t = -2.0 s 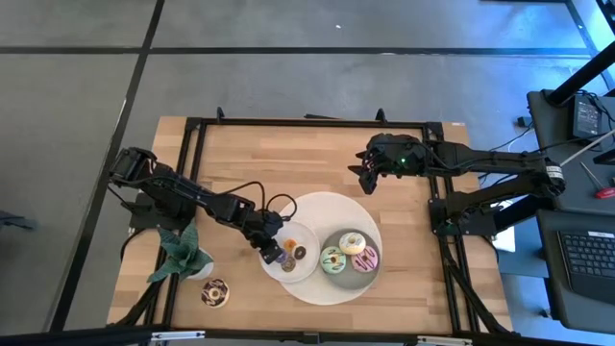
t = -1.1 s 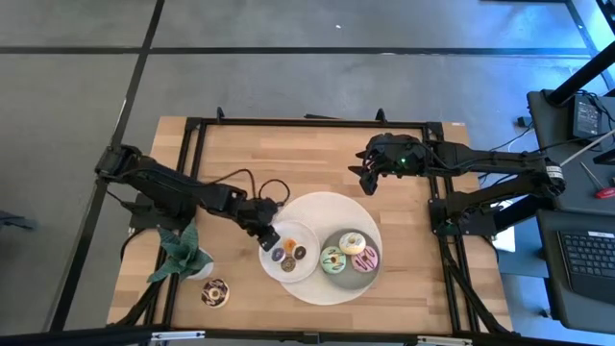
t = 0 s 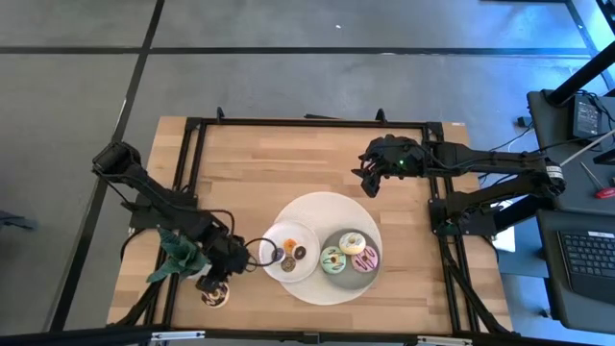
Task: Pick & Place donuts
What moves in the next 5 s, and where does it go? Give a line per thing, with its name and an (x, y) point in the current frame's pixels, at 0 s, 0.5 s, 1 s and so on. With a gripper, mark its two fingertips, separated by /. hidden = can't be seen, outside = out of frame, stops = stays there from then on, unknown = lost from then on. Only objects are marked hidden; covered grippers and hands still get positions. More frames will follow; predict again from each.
large chocolate-iced donut: (215, 293) (215, 293) (215, 293) (215, 293) (215, 293) (215, 293) (223, 289) (275, 247) (313, 171) (322, 151) (324, 150)
robot's left gripper: (231, 276)/(227, 281) (226, 287)/(222, 292) (226, 286)/(223, 292) (231, 281)/(226, 292) (231, 282)/(224, 294) (224, 281)/(219, 290) (227, 283)/(226, 283) (274, 236)/(274, 237) (306, 166)/(307, 166) (312, 150)/(313, 150) (315, 149)/(316, 149)
robot's right gripper: (352, 170)/(359, 159) (353, 171)/(359, 159) (353, 171)/(359, 159) (353, 171)/(359, 159) (353, 171)/(360, 159) (353, 171)/(360, 159) (353, 171)/(360, 159) (351, 171)/(358, 159) (339, 179)/(342, 163) (330, 166)/(339, 151) (329, 158)/(333, 150)

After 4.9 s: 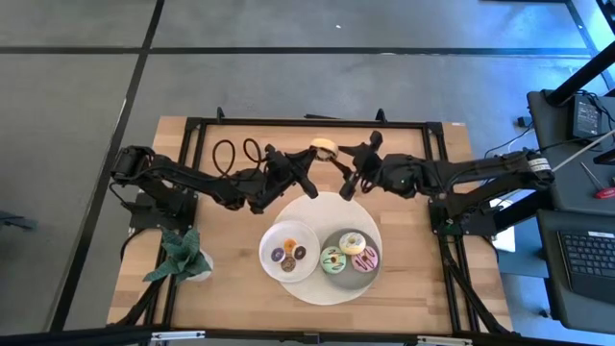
large chocolate-iced donut: (324, 150) (323, 150) (328, 164) (352, 226) (353, 255) (352, 267) (352, 272) stops
robot's left gripper: (315, 149)/(316, 149) (315, 148)/(317, 150) (301, 150)/(310, 158) (288, 152)/(301, 161) (295, 157)/(306, 167) (305, 180)/(314, 193) (308, 185)/(316, 197) (308, 185)/(315, 197) (304, 187)/(312, 200) (287, 170)/(294, 182) (270, 158)/(275, 169)
robot's right gripper: (330, 158)/(336, 148) (330, 155)/(332, 152) (332, 156)/(333, 155) (364, 226)/(364, 225) (362, 250)/(362, 249) (361, 271)/(362, 269) (360, 275)/(361, 273) (360, 277)/(364, 269) (365, 253)/(369, 245) (365, 216)/(368, 207) (387, 194)/(389, 184)

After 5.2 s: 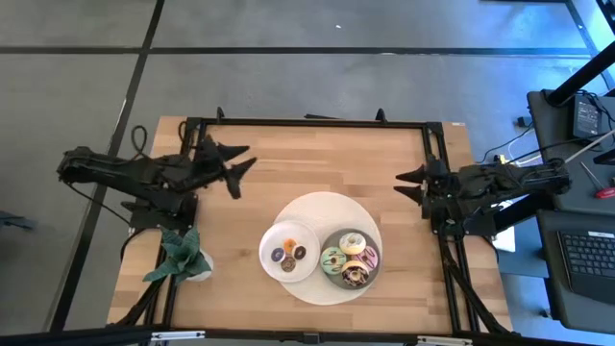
robot's left gripper: (251, 147)/(258, 157) (232, 152)/(237, 162) (242, 174)/(242, 184) (238, 170)/(238, 179) (241, 169)/(242, 178) (241, 168)/(242, 176) (239, 162)/(242, 170) stops
robot's right gripper: (393, 188)/(395, 178) (397, 175)/(400, 166) (389, 180)/(390, 170) (372, 185)/(373, 175) (384, 180)/(385, 171) (399, 178)/(400, 170) (389, 183)/(389, 174) stops

